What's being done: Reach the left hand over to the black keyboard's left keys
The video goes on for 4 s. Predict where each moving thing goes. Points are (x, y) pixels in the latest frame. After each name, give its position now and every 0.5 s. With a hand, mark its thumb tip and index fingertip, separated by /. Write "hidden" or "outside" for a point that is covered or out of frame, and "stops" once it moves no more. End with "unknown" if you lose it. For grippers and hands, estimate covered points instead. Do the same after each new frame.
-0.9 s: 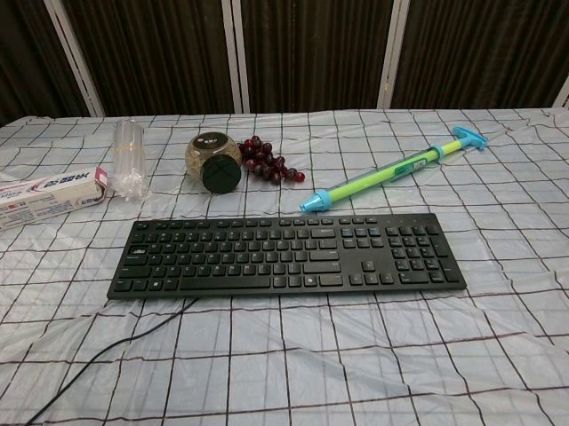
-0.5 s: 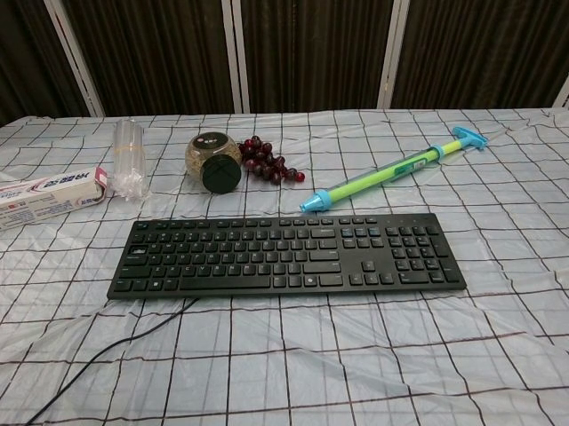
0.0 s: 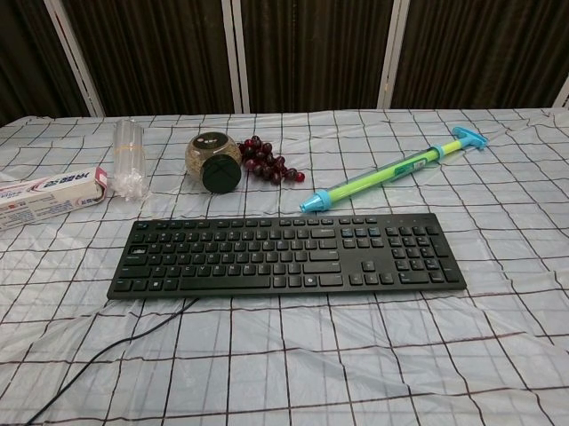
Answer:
left robot hand: outside (0, 211)/(53, 166) (59, 248)/(128, 205) (94, 282)/(169, 244) (112, 300)/(186, 266) (122, 306)/(192, 273) (124, 307)/(192, 273) (124, 300)/(190, 267) (124, 296)/(189, 263)

